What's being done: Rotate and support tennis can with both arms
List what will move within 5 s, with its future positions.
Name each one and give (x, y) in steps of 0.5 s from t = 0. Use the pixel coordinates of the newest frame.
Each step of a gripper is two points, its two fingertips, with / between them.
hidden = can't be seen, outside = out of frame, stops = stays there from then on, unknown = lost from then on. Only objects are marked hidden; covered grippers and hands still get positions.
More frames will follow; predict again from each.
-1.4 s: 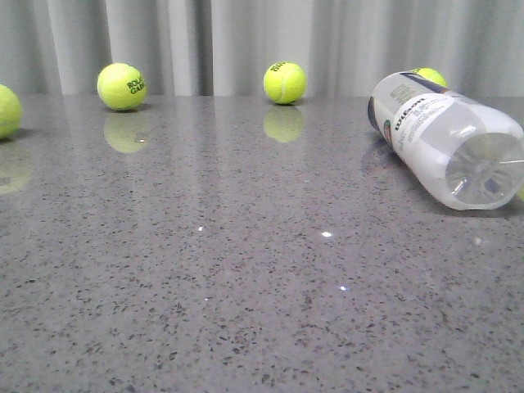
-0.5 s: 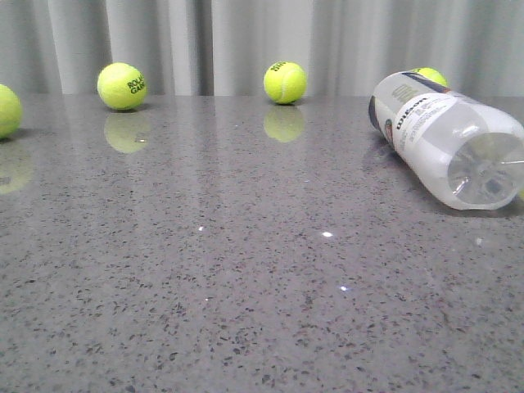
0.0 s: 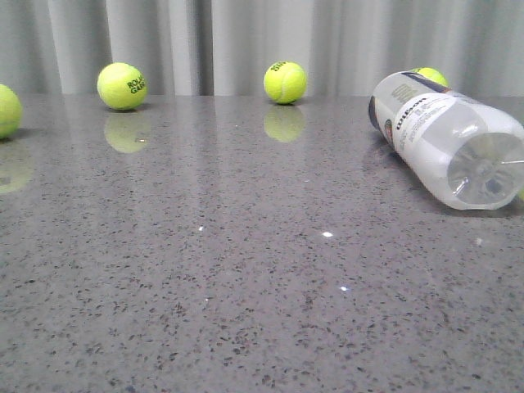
Wilson tennis ball can: (443, 138) (443, 138) (443, 138) (445, 138) (454, 138) (460, 106) (387, 117) (314, 129) (315, 133) stops
robot's right gripper: outside outside outside (426, 55)/(491, 65) (406, 110)/(466, 118) (413, 81)/(464, 84) (330, 31)/(339, 5) (299, 135)/(286, 103) (302, 142)/(287, 109) (303, 143)/(286, 106) (306, 133)/(288, 96)

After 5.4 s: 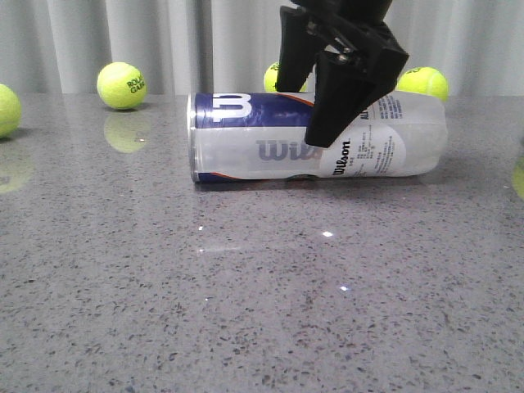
robot's right gripper: (308, 121)/(290, 85) (315, 127)/(295, 92) (319, 130)/(297, 96) (323, 79)/(306, 43) outside outside outside outside outside outside outside

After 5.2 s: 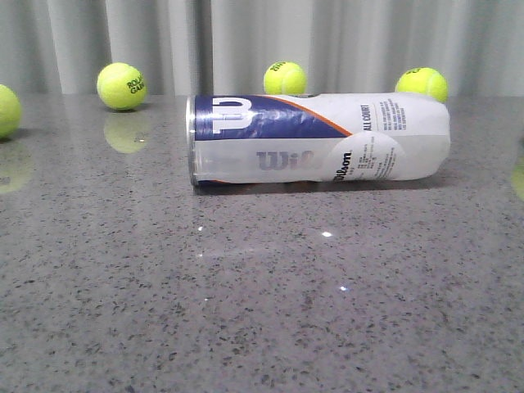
Wilson tennis ball can: (318, 138) (318, 138) (318, 138) (318, 138) (318, 138) (318, 138) (318, 138) (321, 127) (275, 64) (194, 47) (96, 72)
robot's left gripper: outside outside outside outside (72, 62)/outside (170, 126)/(203, 57) (215, 146)/(247, 77) (232, 114)/(236, 104) (224, 32)/(225, 28) outside outside

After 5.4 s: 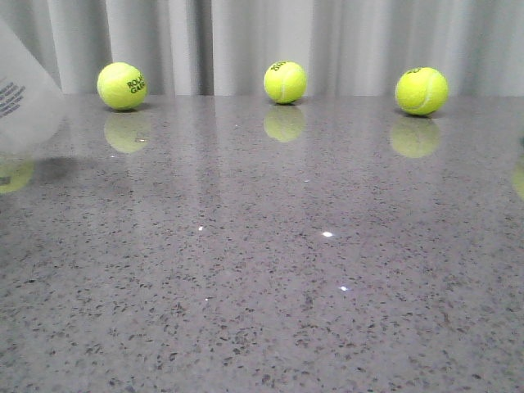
Wilson tennis ball can: (18, 92) (20, 106) (19, 115) (12, 115) stops

